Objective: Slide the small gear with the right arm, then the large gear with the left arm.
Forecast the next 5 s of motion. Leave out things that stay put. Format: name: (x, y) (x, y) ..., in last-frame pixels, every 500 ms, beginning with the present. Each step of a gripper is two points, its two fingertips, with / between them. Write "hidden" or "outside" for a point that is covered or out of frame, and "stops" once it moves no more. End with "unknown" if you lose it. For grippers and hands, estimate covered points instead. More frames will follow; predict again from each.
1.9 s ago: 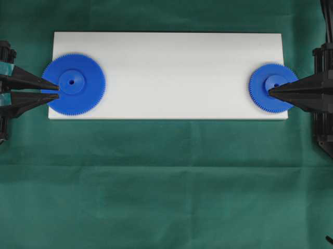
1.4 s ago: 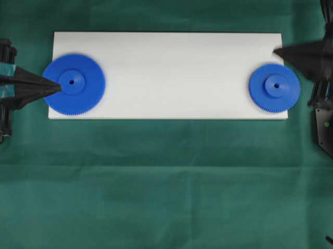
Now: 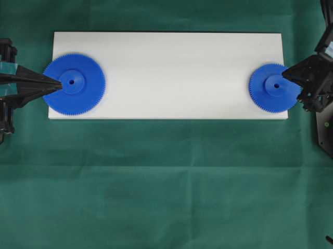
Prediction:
small blue gear: (275, 88) (273, 87) (273, 87) (221, 79) (166, 72) (133, 76) (120, 78) (129, 79) (180, 77) (240, 81) (263, 85)
large blue gear: (73, 84) (73, 84) (73, 84) (73, 84) (73, 84) (67, 86) (65, 86) stops
robot's right gripper: (281, 84)/(290, 72) (276, 93)/(286, 83) (275, 93)/(286, 83) (248, 88)/(258, 78) (167, 84)/(176, 72) (125, 87)/(132, 74) (123, 87)/(130, 74) (124, 87)/(131, 74) (183, 87)/(191, 74) (252, 89)/(262, 78) (269, 93)/(279, 82)

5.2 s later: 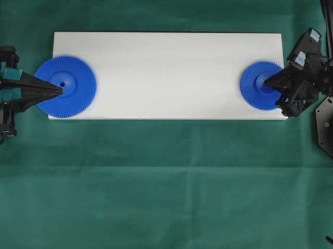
robot's left gripper: (64, 89)/(64, 89) (64, 89)/(64, 89) (64, 89)/(64, 89) (64, 89)/(64, 89) (59, 64)/(59, 64) (62, 73)/(62, 73) (64, 79)/(64, 79) (70, 83)/(70, 83) (71, 81)/(71, 81) (67, 81)/(67, 81) (65, 80)/(65, 80)
robot's right gripper: (269, 93)/(279, 82) (266, 85)/(275, 74) (274, 62)/(284, 49) (274, 58)/(283, 44) (274, 61)/(281, 47) (273, 63)/(281, 49) (273, 65)/(280, 51) (273, 67)/(280, 53) (272, 69)/(279, 55) stops

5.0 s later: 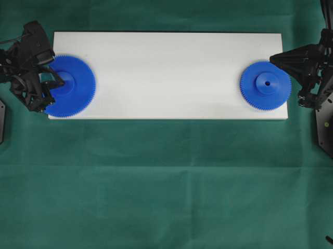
small blue gear: (265, 86) (265, 86) (265, 86) (268, 86) (279, 89) stops
large blue gear: (63, 86) (72, 82) (135, 74) (198, 72) (223, 85) (219, 87) (188, 83) (122, 78) (85, 78) (75, 79) (66, 80)
robot's left gripper: (65, 80)/(65, 80) (73, 78)/(73, 78) (142, 67)/(142, 67) (208, 73)/(208, 73) (226, 85)/(226, 85) (222, 87)/(222, 87) (199, 84)/(199, 84) (115, 74)/(115, 74) (71, 80)/(71, 80) (67, 79)/(67, 79) (69, 70)/(69, 70)
robot's right gripper: (271, 71)/(278, 57) (270, 71)/(277, 57) (270, 72)/(277, 58) (269, 73)/(276, 59) (269, 78)/(275, 63) (268, 79)/(274, 64) (269, 81)/(274, 66) (269, 82)/(275, 67) stops

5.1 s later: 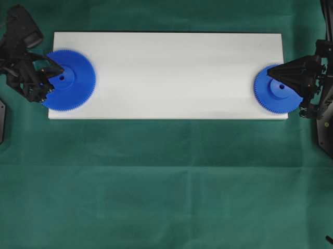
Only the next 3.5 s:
robot's left gripper: (69, 68)/(69, 68) (62, 68)/(62, 68) (60, 72)/(60, 72) (63, 80)/(63, 80) (65, 90)/(65, 90) (60, 91)/(60, 91) (57, 91)/(57, 91) (57, 90)/(57, 90)
robot's right gripper: (269, 84)/(274, 69) (269, 84)/(274, 69) (269, 84)/(274, 69) (269, 85)/(274, 71) (268, 94)/(272, 78) (269, 95)/(272, 79) (270, 98)/(273, 83) (271, 99)/(274, 83)

